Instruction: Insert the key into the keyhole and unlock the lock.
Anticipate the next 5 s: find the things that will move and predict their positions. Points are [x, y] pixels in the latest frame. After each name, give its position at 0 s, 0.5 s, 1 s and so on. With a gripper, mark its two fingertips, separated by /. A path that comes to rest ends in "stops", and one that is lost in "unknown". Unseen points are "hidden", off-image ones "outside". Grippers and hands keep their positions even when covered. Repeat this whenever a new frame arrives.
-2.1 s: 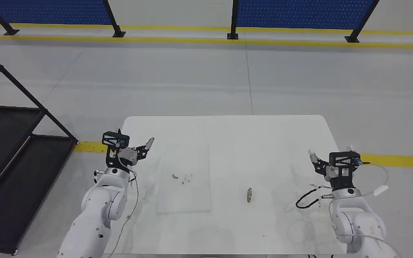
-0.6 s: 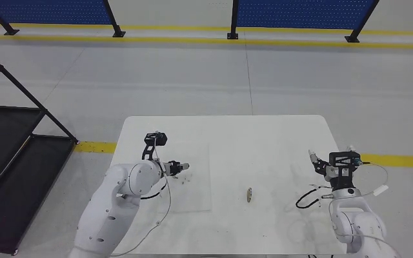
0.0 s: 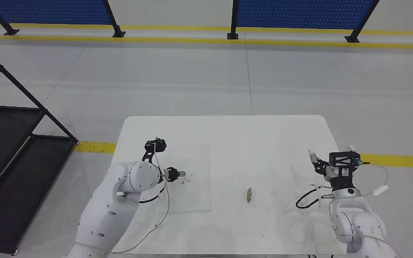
small metal key: hidden hidden hidden hidden hidden [183, 166] [183, 168] [183, 170] [184, 172] [182, 173] [180, 175]
robot's left gripper: [158, 175]/[187, 173] [165, 176]/[182, 176] [170, 176]/[178, 176] [175, 175]/[175, 175] [175, 170]/[176, 170] [183, 165]/[183, 165] [177, 166]/[177, 166] [182, 167]/[182, 167] [183, 170]/[183, 170] [178, 173]/[178, 173] [178, 173]/[178, 173]

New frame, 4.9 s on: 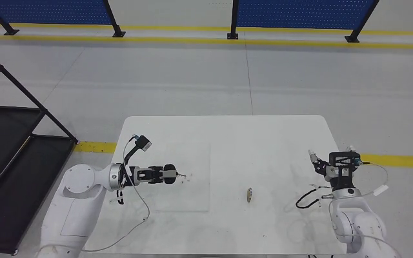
robot's right gripper: [307, 151]/[351, 148] [307, 151]/[351, 148] [307, 151]/[351, 148] [307, 151]/[351, 148] [294, 150]/[336, 145] [267, 168]/[303, 156] [251, 182]/[284, 170] [250, 183]/[283, 172] [238, 192]/[272, 179] [235, 199]/[269, 187] [234, 201]/[267, 188]

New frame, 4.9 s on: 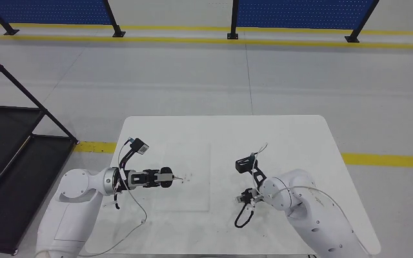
small metal key: [177, 178] [177, 178] [177, 178] [177, 178] [177, 178] [177, 178] [177, 178] [177, 178] [177, 178] [177, 177] [185, 173]
brass padlock: hidden [249, 195] [249, 195] [248, 194] [244, 192] [235, 187] [219, 177] [216, 174] [216, 173] [216, 172] [216, 167]
robot's left gripper: [174, 176]/[174, 176] [174, 176]/[174, 176] [174, 176]/[174, 176] [174, 176]/[174, 176] [174, 176]/[174, 176] [174, 176]/[174, 176] [174, 176]/[174, 176] [174, 176]/[174, 176] [174, 176]/[174, 176] [174, 176]/[174, 176] [182, 172]/[182, 172]
robot's right gripper: [234, 201]/[268, 188] [232, 201]/[263, 189] [238, 200]/[254, 194] [238, 199]/[253, 193] [246, 197]/[246, 196] [226, 188]/[227, 188] [211, 176]/[211, 176] [210, 171]/[210, 171] [210, 171]/[210, 171] [210, 171]/[210, 171] [211, 165]/[211, 165]

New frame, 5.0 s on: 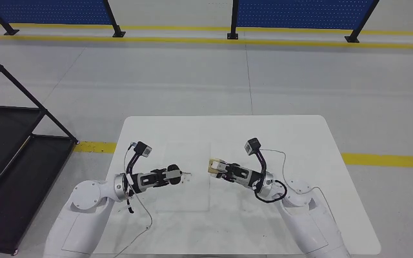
small metal key: [185, 173] [190, 175] [191, 177] [192, 176] [195, 176] [198, 176] [199, 176] [200, 176] [199, 176] [192, 174] [191, 172]
brass padlock: [216, 167] [211, 176] [214, 177] stops
robot's left gripper: [182, 172]/[182, 172] [187, 174]/[187, 174] [188, 176]/[188, 176] [189, 175]/[189, 175] [192, 175]/[192, 175] [196, 176]/[196, 176] [196, 175]/[196, 175] [197, 175]/[197, 175] [199, 176]/[199, 176] [189, 176]/[188, 175] [186, 169]/[186, 169]
robot's right gripper: [211, 165]/[211, 165] [206, 175]/[206, 175] stops

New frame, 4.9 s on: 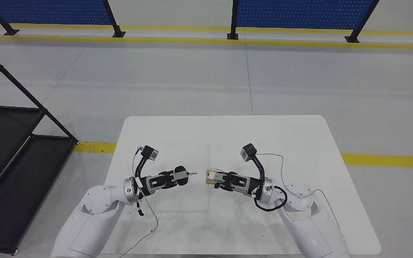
small metal key: [191, 174] [190, 168] [189, 162] [185, 155] [183, 154] [186, 158] [186, 157] [189, 166] [192, 170] [192, 178] [194, 179]
robot's left gripper: [189, 172]/[189, 172] [182, 167]/[182, 167] [188, 162]/[188, 162] [184, 151]/[184, 151] [185, 158]/[185, 158] [185, 160]/[186, 160] [186, 159]/[186, 159] [189, 171]/[189, 171] [191, 171]/[191, 171] [191, 185]/[191, 185] [191, 182]/[191, 182]

